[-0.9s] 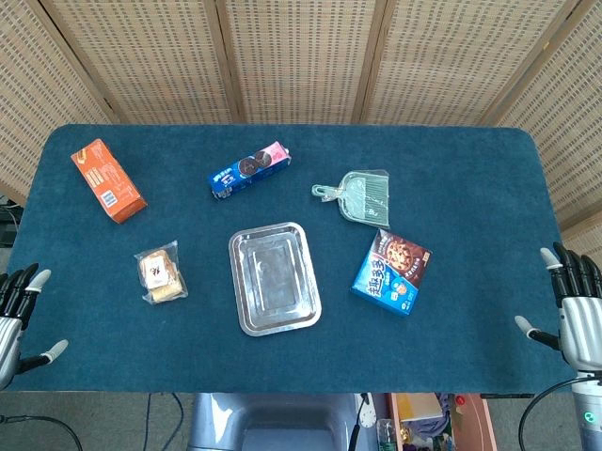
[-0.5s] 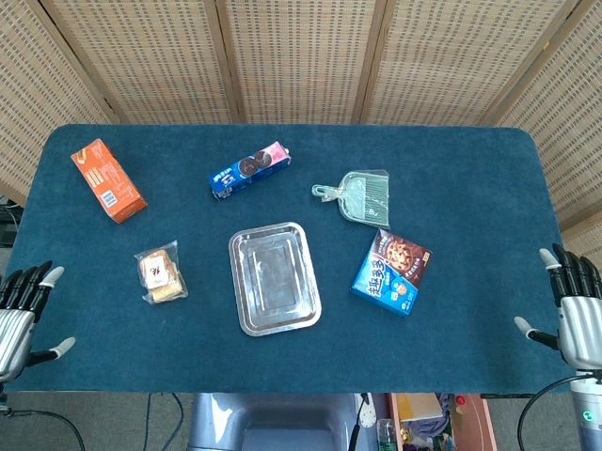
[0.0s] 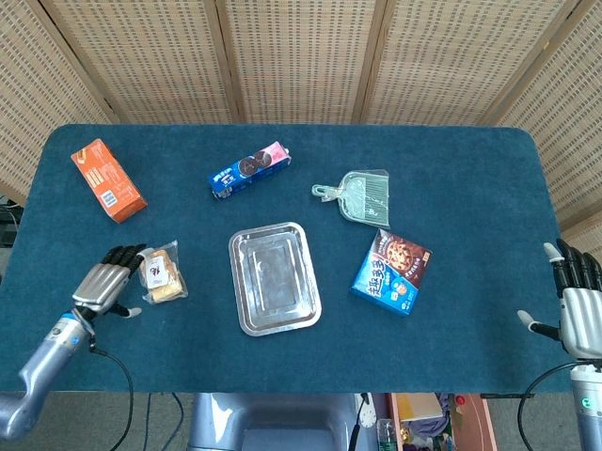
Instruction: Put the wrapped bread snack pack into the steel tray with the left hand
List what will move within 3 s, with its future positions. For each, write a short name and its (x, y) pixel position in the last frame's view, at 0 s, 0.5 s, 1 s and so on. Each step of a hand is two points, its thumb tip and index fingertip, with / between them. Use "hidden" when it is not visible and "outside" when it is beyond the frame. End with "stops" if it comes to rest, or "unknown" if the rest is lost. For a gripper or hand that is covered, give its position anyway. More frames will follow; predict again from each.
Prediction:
wrapped bread snack pack: (161, 272) (164, 271) (215, 274) (256, 275) (271, 275) stops
left robot hand: (139, 311)/(152, 250) (159, 294)/(167, 248) (209, 298)/(222, 249) (247, 301)/(264, 246) (249, 291)/(267, 228) (176, 281)/(181, 213) (91, 291)/(78, 219)

